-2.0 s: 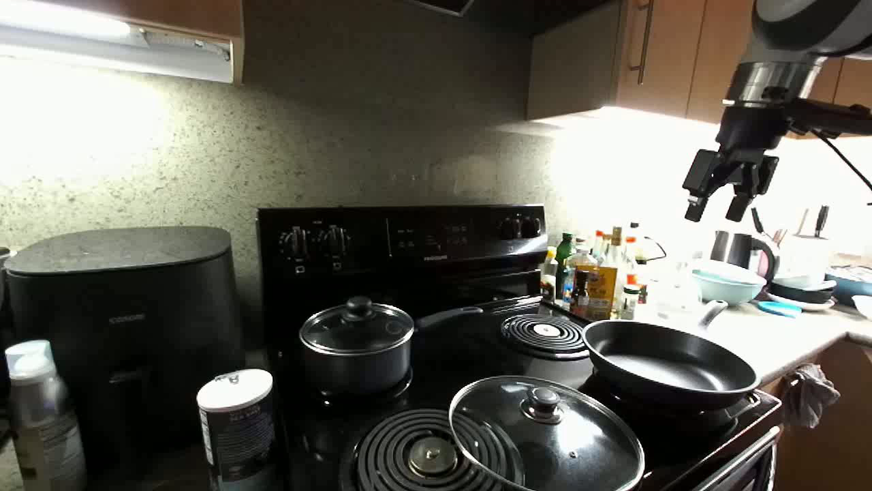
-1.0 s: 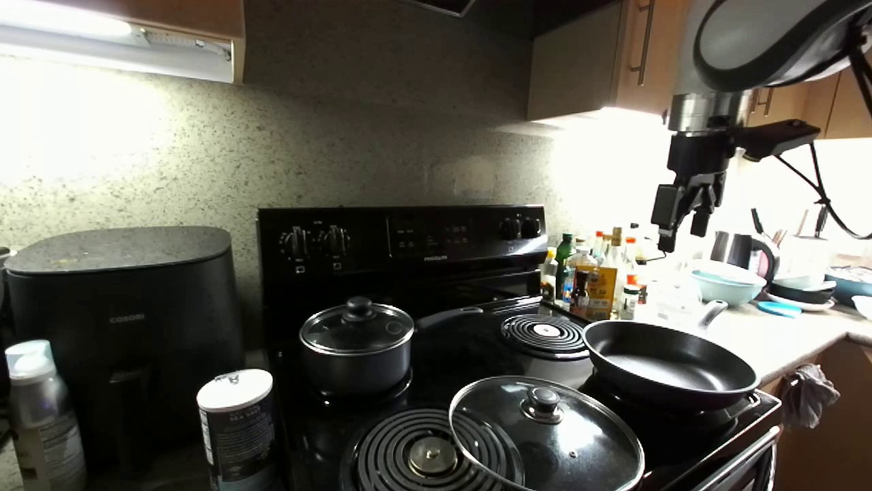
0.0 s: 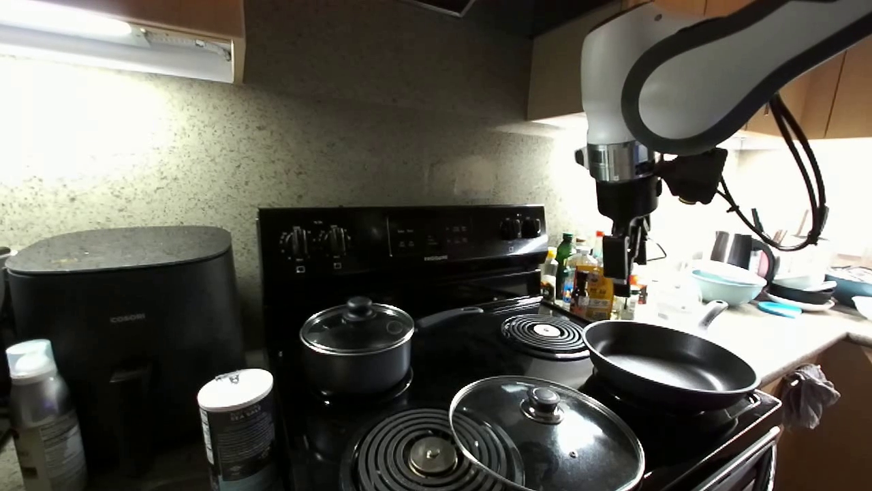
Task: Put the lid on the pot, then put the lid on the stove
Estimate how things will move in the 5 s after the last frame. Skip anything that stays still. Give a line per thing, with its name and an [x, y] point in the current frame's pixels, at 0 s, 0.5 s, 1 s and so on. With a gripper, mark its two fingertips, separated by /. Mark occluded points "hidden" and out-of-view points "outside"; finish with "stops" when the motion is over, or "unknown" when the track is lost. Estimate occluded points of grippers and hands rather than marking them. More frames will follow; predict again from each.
gripper: [638, 263]/[623, 294] [594, 305]/[585, 332] [588, 310]/[579, 336] [557, 349]/[550, 382] [544, 361]/[536, 395] [552, 372]/[544, 406] [549, 384]/[542, 418] [550, 387]/[543, 421] [551, 392]/[545, 423] [548, 396]/[544, 415] [546, 396]/[543, 414]

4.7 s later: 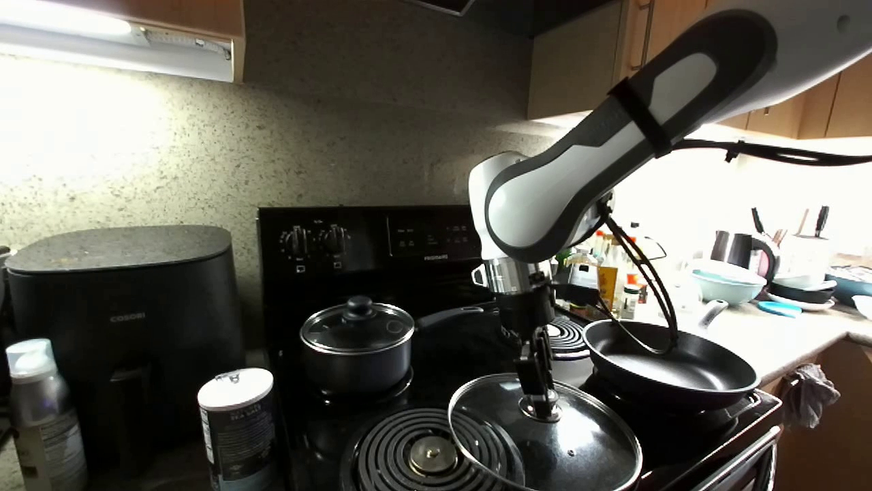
large glass lid: [544, 432] [537, 429] [530, 427] [526, 414] [537, 368] [557, 347] [577, 341] [599, 347] [605, 349] [631, 329] [652, 324]
gripper: [548, 396]/[544, 414] [537, 390]/[533, 409] [529, 373]/[525, 394] [530, 375]/[525, 397] [551, 319]/[539, 339] [566, 310]/[553, 330] [582, 308]/[562, 321] [618, 323]/[594, 327] [619, 328]/[594, 331] [645, 309]/[618, 305] [684, 310]/[656, 300]

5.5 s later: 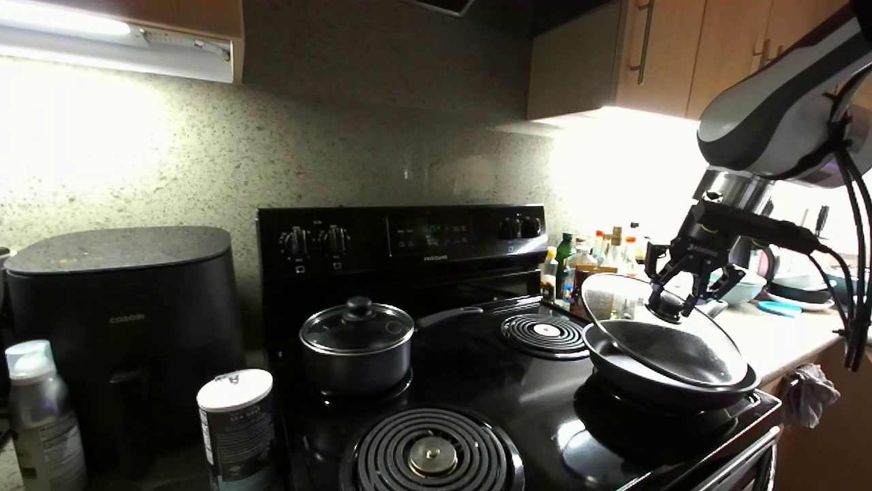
large glass lid: [664, 330] [679, 330] [688, 334] [688, 355] [687, 344] [686, 331] [684, 323] [678, 328] [671, 332] [676, 346] [681, 352]
gripper: [682, 316]/[653, 306] [698, 316]/[668, 305] [706, 320]/[676, 309] [703, 338]/[672, 330] [705, 342]/[674, 334] [707, 317]/[676, 310] [704, 306]/[672, 299] [688, 303]/[657, 295] [679, 304]/[650, 297] [693, 339]/[662, 332] [694, 340]/[663, 332]

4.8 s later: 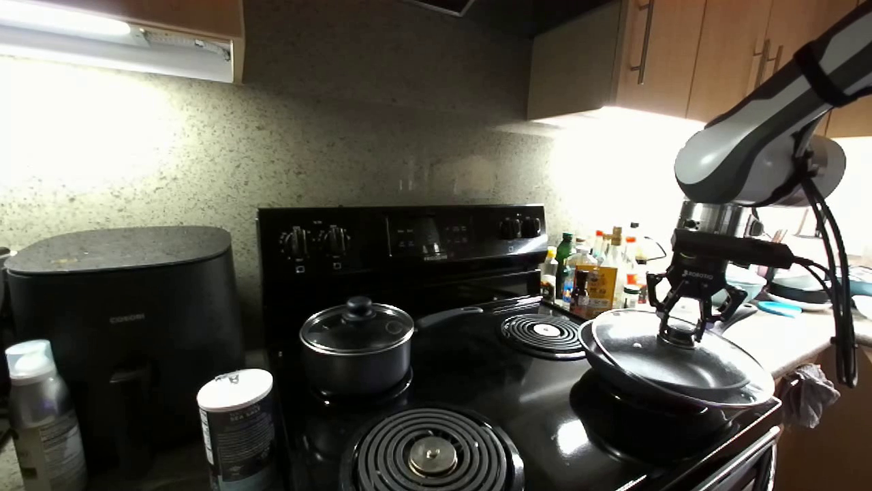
large glass lid: [683, 357] [679, 344] [676, 330] [673, 326] [670, 327] [670, 334] [677, 350] [671, 341] [663, 327] [664, 335] [667, 334]
gripper: [695, 341]/[664, 334] [689, 318]/[658, 311] [695, 301]/[664, 293] [682, 304]/[652, 297] [683, 305]/[653, 298] [686, 314]/[655, 308] [690, 332]/[659, 326] [689, 326]/[657, 320] [679, 311]/[648, 305] [680, 319]/[649, 313] [683, 313]/[653, 306]

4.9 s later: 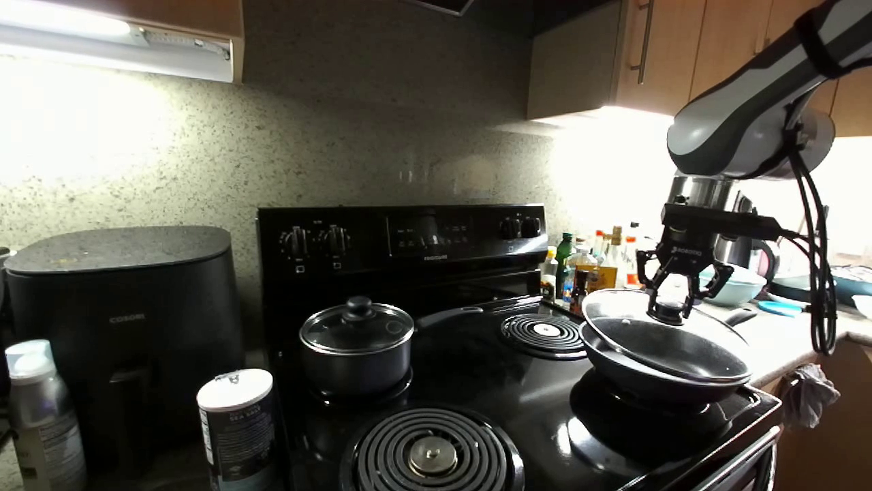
large glass lid: [666, 336] [668, 330] [668, 343] [667, 348] [664, 345] [658, 330] [651, 305] [647, 294] [649, 301] [649, 317] [650, 332]
gripper: [683, 318]/[653, 311] [684, 314]/[653, 306] [683, 328]/[653, 321] [684, 331]/[653, 324] [680, 329]/[650, 323] [672, 313]/[642, 307] [665, 291]/[636, 284] [660, 278]/[633, 271] [661, 288]/[634, 282] [667, 311]/[640, 305] [662, 327]/[633, 322]

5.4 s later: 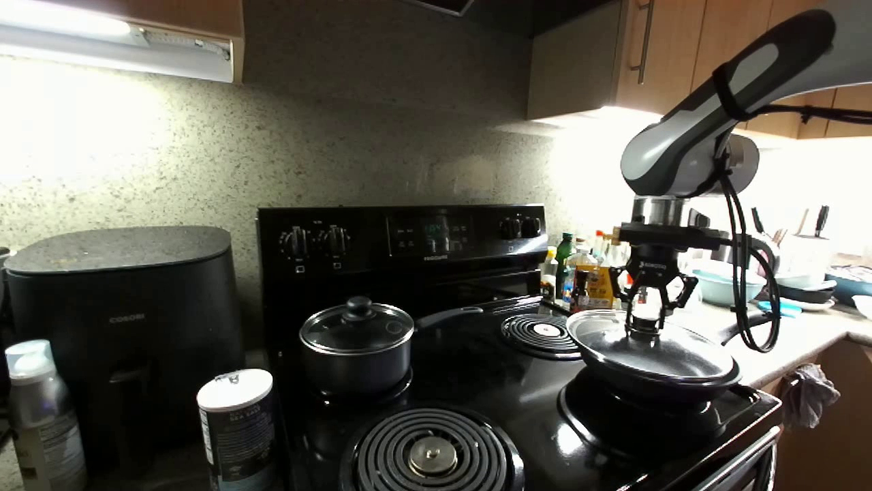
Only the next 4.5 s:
gripper: [659, 328]/[631, 323] [660, 328]/[631, 323] [669, 329]/[640, 323] [668, 328]/[640, 323] [668, 329]/[639, 323] [674, 324]/[629, 315] [666, 288]/[617, 274] [665, 291]/[616, 278] [664, 294]/[615, 281] [661, 303]/[613, 291]

